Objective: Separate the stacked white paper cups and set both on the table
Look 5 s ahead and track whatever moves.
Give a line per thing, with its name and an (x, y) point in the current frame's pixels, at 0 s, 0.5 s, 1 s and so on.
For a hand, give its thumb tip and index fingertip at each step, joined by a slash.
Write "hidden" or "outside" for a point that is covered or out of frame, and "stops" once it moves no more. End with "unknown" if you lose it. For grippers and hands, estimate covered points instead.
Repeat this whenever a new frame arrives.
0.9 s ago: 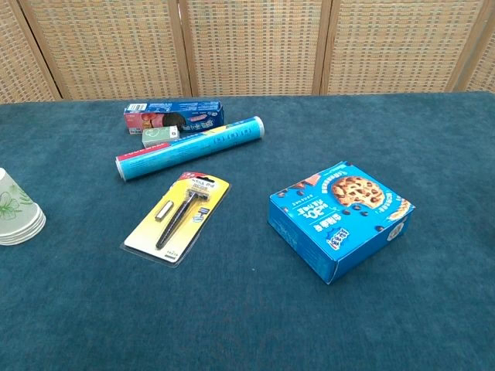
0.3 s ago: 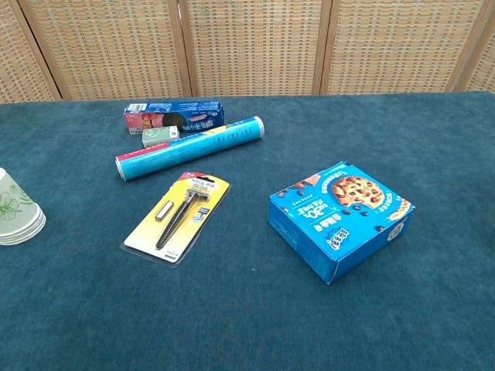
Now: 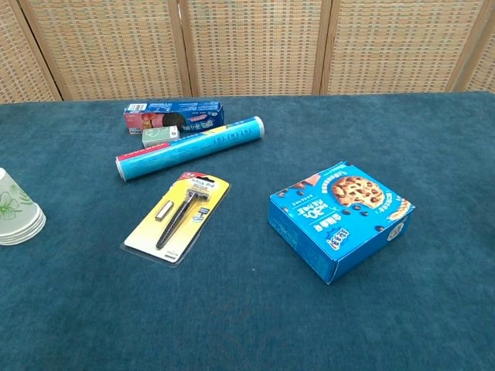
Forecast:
white floral paper cup stack: (11, 204) (11, 204) (16, 196) (39, 135) (157, 117) (240, 120) (288, 122) (281, 117) (277, 116) (281, 121) (285, 124)
white floral paper cup: (15, 211) (15, 211) (20, 203) (51, 142) (169, 120) (250, 122) (299, 124) (292, 118) (288, 117) (292, 121) (296, 123)
left robot hand: outside (0, 202)/(18, 154) (0, 188)/(9, 160) (19, 139)/(20, 104) (139, 118)/(133, 101) (222, 117)/(214, 107) (272, 118)/(261, 108) (264, 118)/(255, 108) (260, 121)/(252, 110) (266, 127)/(257, 116) (273, 134)/(261, 121)
right robot hand: outside outside outside outside (473, 29)/(456, 0) (418, 86)/(390, 45) (342, 138)/(304, 92) (339, 128)/(303, 87) (337, 122)/(303, 84) (327, 123)/(295, 90) (322, 121)/(298, 97)

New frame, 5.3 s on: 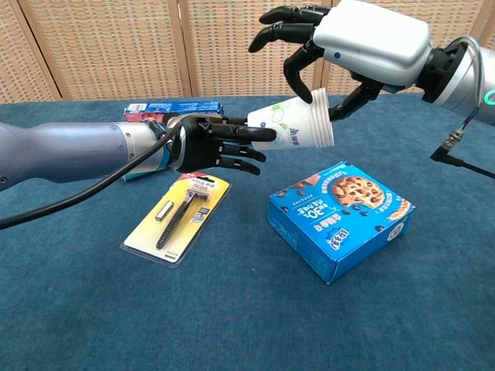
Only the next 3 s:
white floral paper cup stack: (286, 124) (287, 121) (256, 110) (169, 96) (77, 124) (70, 172) (75, 181)
white floral paper cup: (297, 121) (307, 116) (340, 103) (414, 112) (449, 168) (441, 195) (437, 194)
left robot hand: (275, 135)/(262, 122) (275, 133)/(262, 120) (242, 122)/(231, 106) (153, 105)/(150, 77) (56, 131)/(73, 95) (17, 155)/(52, 89) outside
right robot hand: (322, 117)/(310, 101) (331, 110)/(327, 97) (368, 96)/(366, 83) (449, 102)/(442, 86) (466, 146)/(429, 113) (469, 161)/(417, 89) outside

